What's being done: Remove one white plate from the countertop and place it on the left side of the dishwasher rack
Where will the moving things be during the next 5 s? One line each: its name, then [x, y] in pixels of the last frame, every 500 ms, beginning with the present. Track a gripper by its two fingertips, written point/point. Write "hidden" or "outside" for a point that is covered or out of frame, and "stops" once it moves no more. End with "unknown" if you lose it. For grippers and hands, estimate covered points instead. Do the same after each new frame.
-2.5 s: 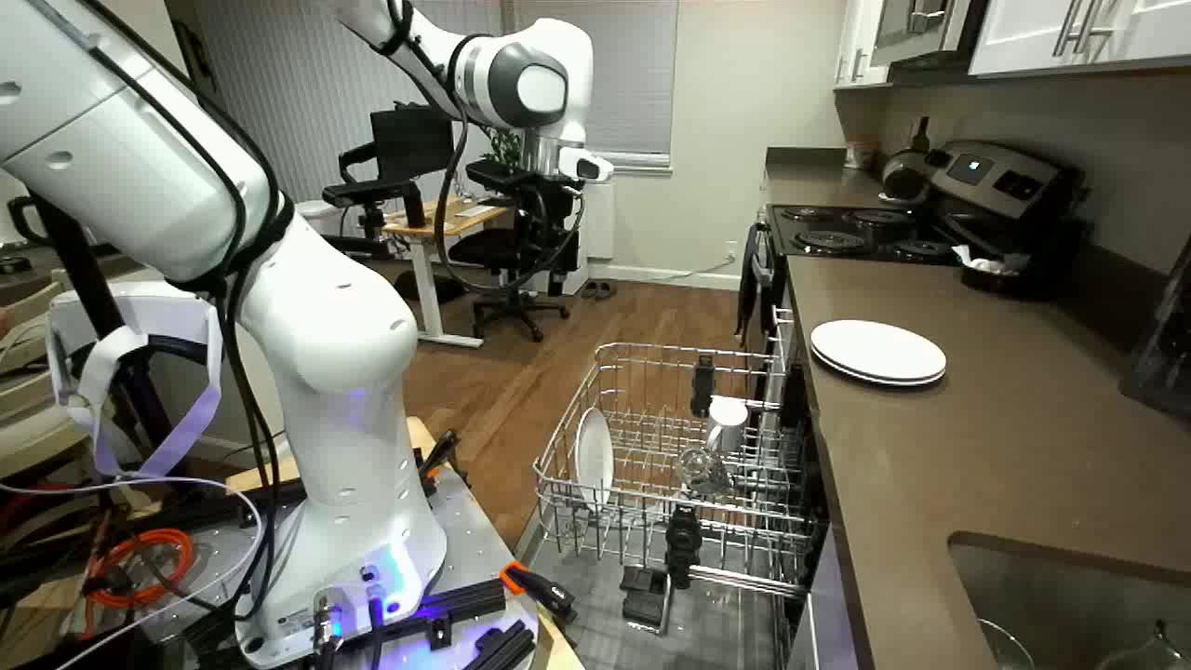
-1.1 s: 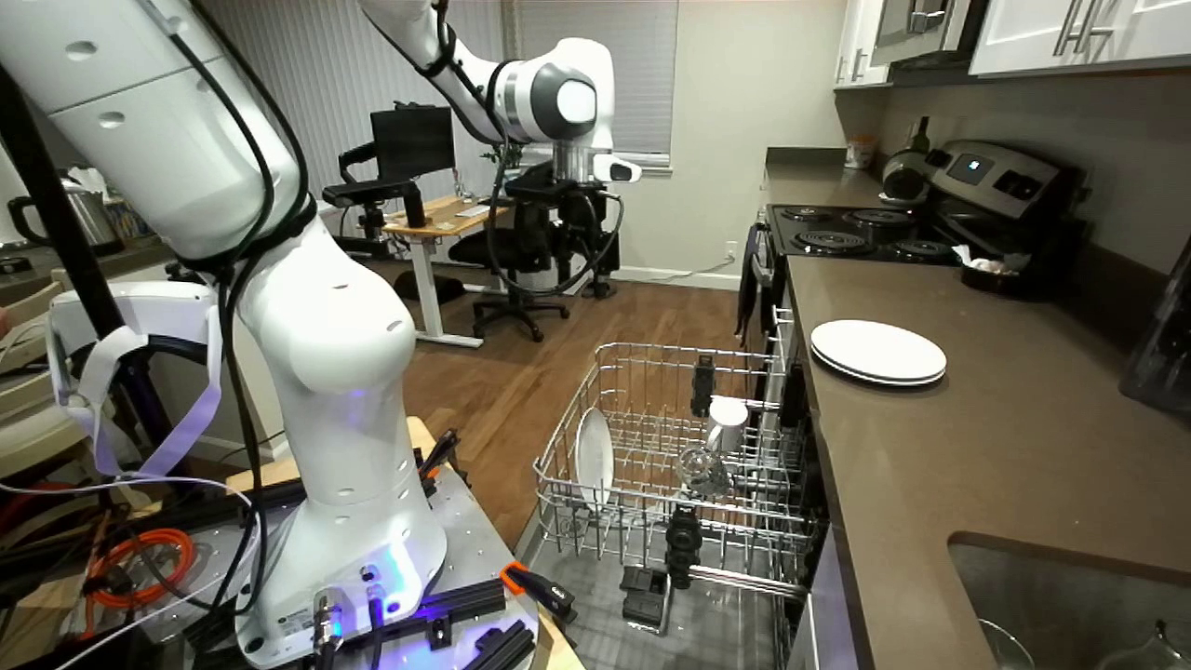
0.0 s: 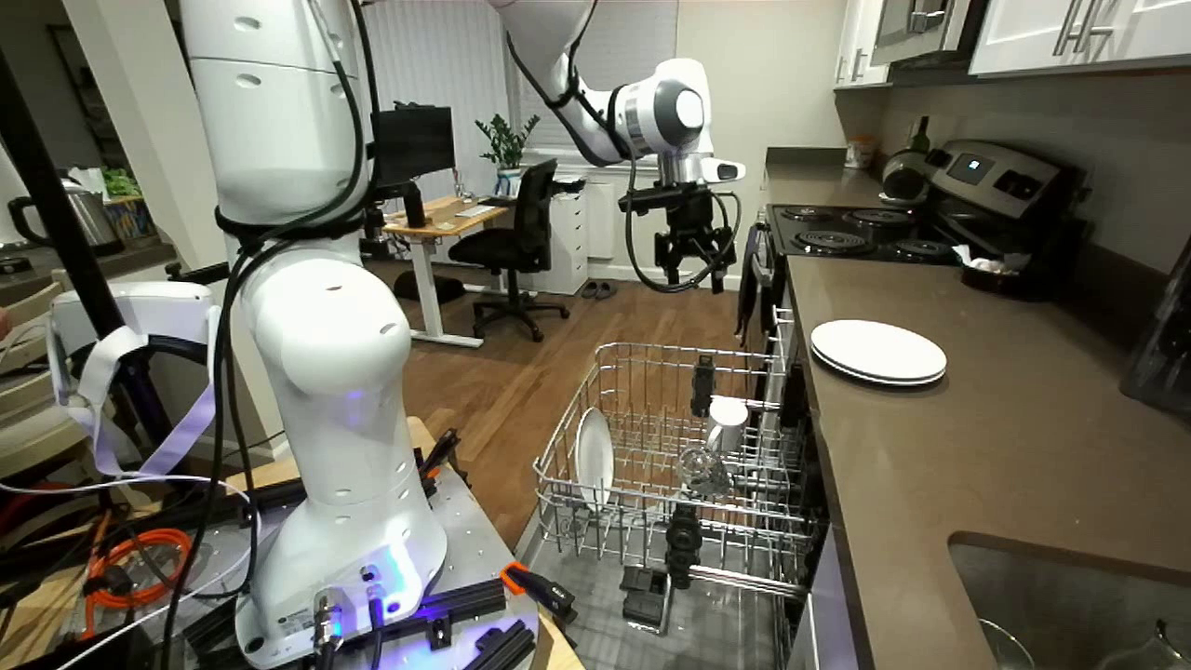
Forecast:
gripper: [716, 294]/[676, 292] [759, 303]/[717, 304] [771, 309]/[729, 311] [774, 308]/[732, 310] [803, 305]/[761, 311] [828, 313]/[787, 322] [829, 316]/[789, 325] [828, 315]/[788, 325] [835, 309]/[795, 323] [826, 321]/[789, 335] [826, 334]/[800, 345]

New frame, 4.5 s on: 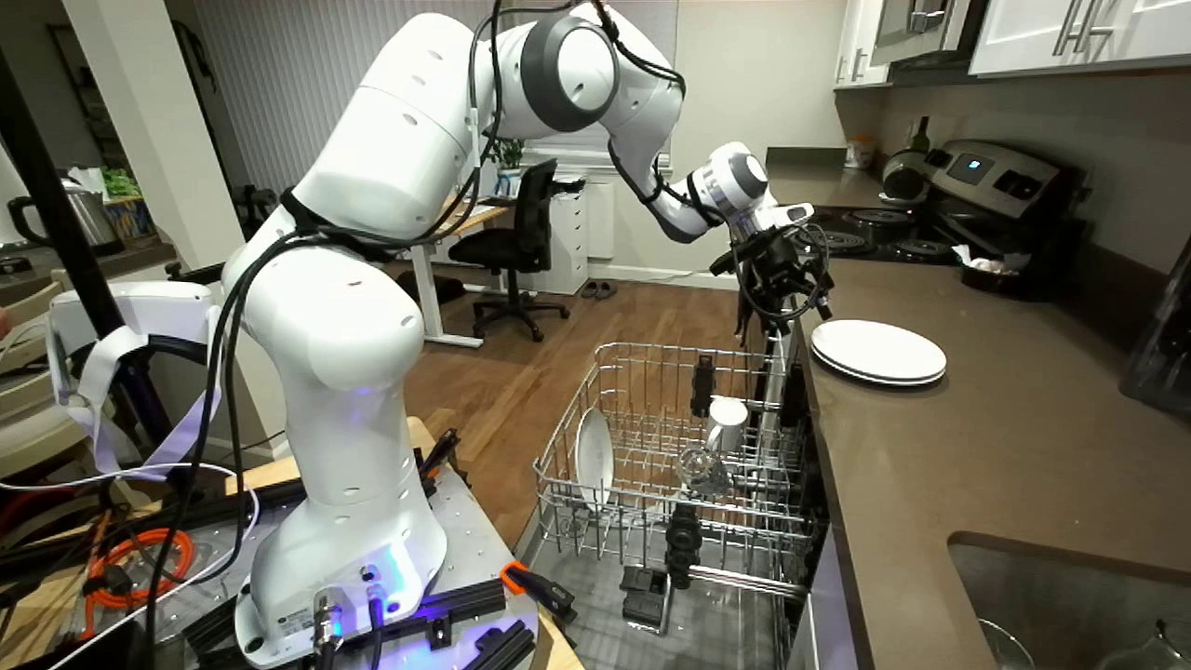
gripper: [827, 319]/[790, 334] [825, 334]/[799, 345] [837, 321]/[808, 334] [830, 329]/[819, 334] [826, 333]/[821, 335] [823, 331]/[821, 332] [816, 325]/[814, 326] [820, 321]/[818, 322] [813, 320]/[811, 321] [810, 318]/[805, 320] [818, 311]/[793, 323]

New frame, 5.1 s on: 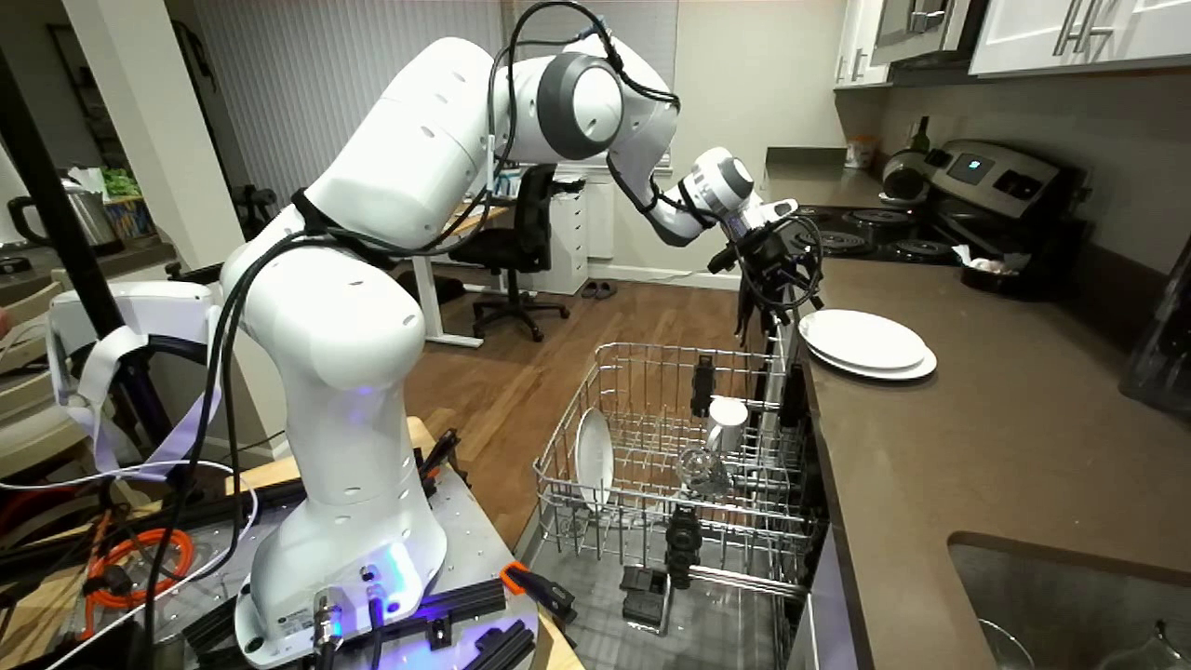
gripper: [820, 309]/[791, 323] [816, 317]/[800, 326] [822, 315]/[802, 327] [826, 320]/[813, 329] [828, 321]/[822, 325] [832, 314]/[829, 317] [833, 313]/[830, 315] [832, 311]/[830, 312] [829, 311]/[827, 313] [831, 307]/[828, 309] [821, 299]/[819, 301]

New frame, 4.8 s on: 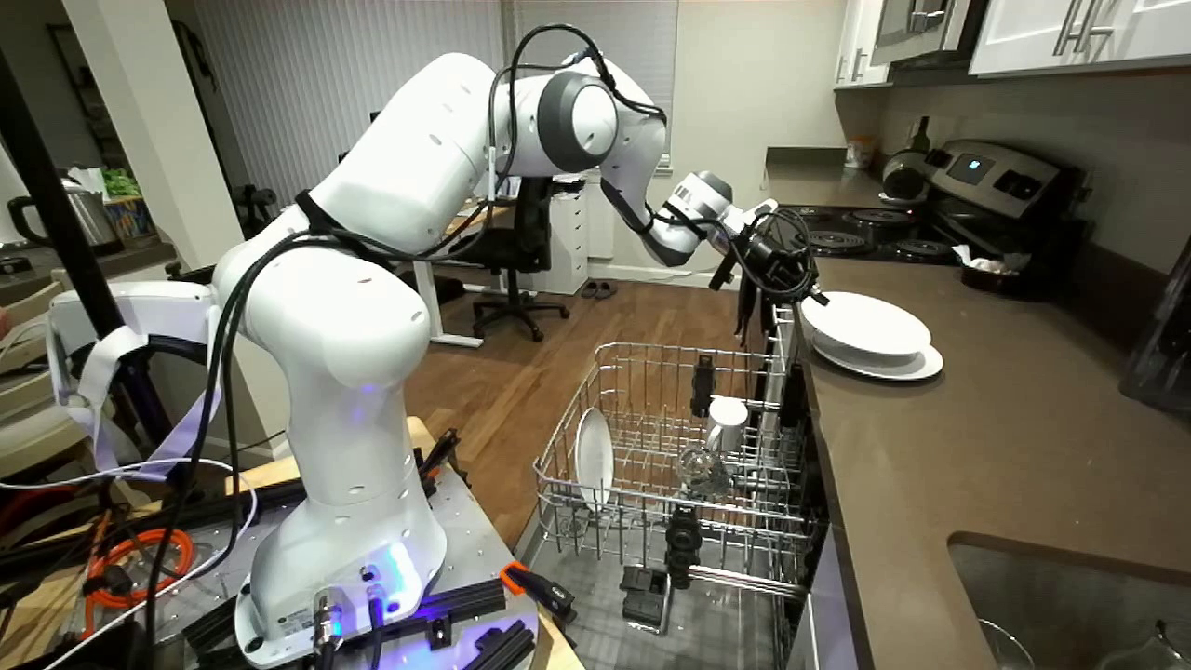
white plate: [865, 324] [835, 309] [769, 307] [710, 300] [665, 297] [647, 308] [633, 341] [625, 369] [617, 378] [608, 387] [596, 398]
gripper: [827, 304]/[826, 306] [800, 291]/[798, 294] [735, 289]/[734, 292] [672, 284]/[670, 286] [635, 264]/[633, 266] [628, 273]/[625, 274] [620, 303]/[617, 303] [615, 331]/[612, 330] [614, 338]/[611, 337] [605, 346]/[602, 346] [597, 356]/[595, 355]

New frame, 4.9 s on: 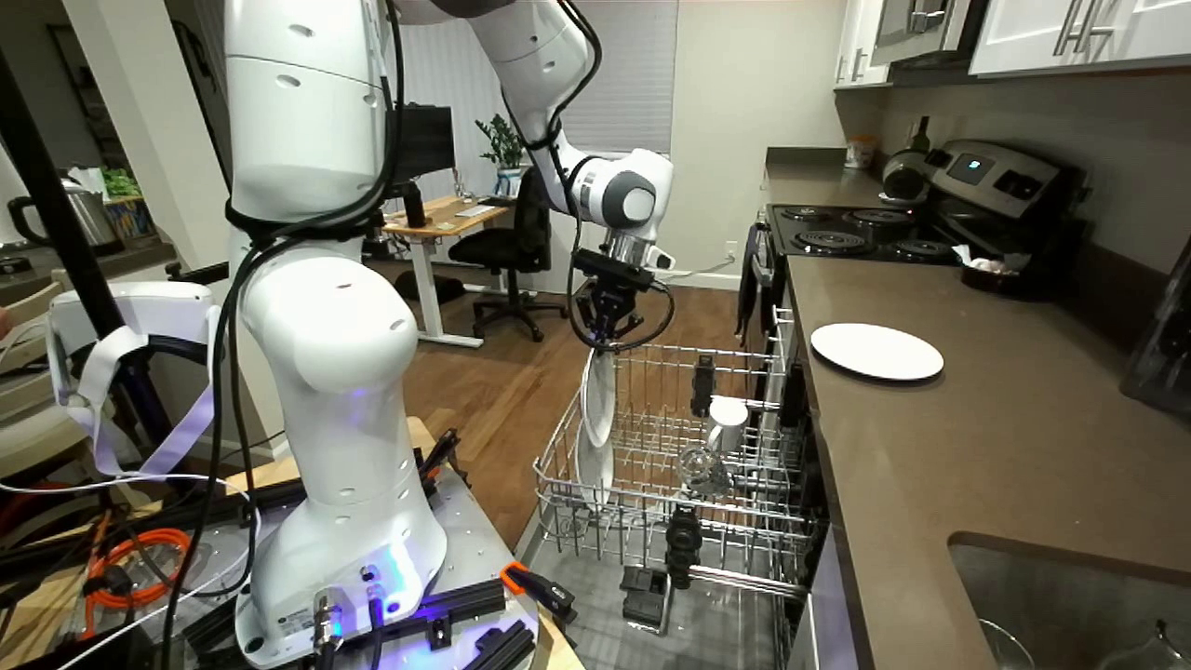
white plate: [597, 396] [590, 410] [592, 415] [596, 420] [600, 425] [604, 429] [608, 431] [613, 431] [615, 432] [613, 439] [614, 445]
gripper: [598, 355]/[596, 354] [593, 369]/[590, 368] [595, 372]/[592, 371] [599, 371]/[597, 370] [601, 381]/[598, 380] [607, 390]/[604, 388] [609, 395]/[606, 394] [613, 390]/[610, 389] [615, 392]/[612, 391] [614, 400]/[611, 398] [614, 406]/[611, 405]

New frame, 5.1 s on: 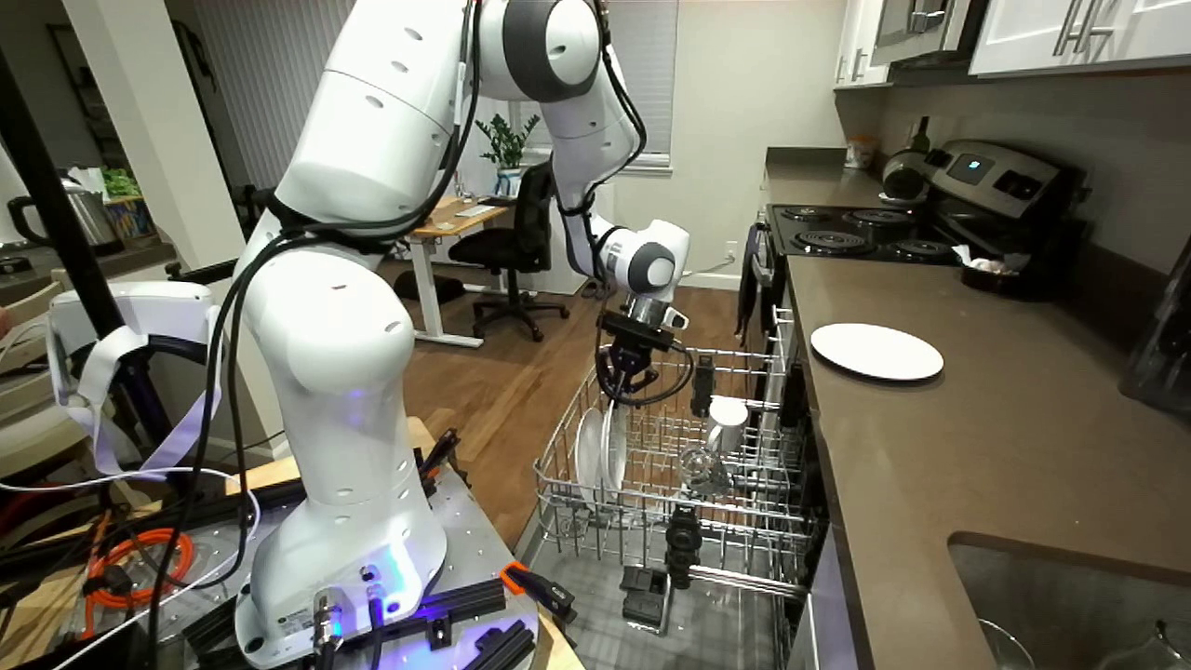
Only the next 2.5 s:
gripper: [615, 408]/[612, 407] [617, 415]/[614, 414] [615, 420]/[612, 419] [619, 419]/[608, 415] [637, 395]/[605, 387] [647, 368]/[604, 358]

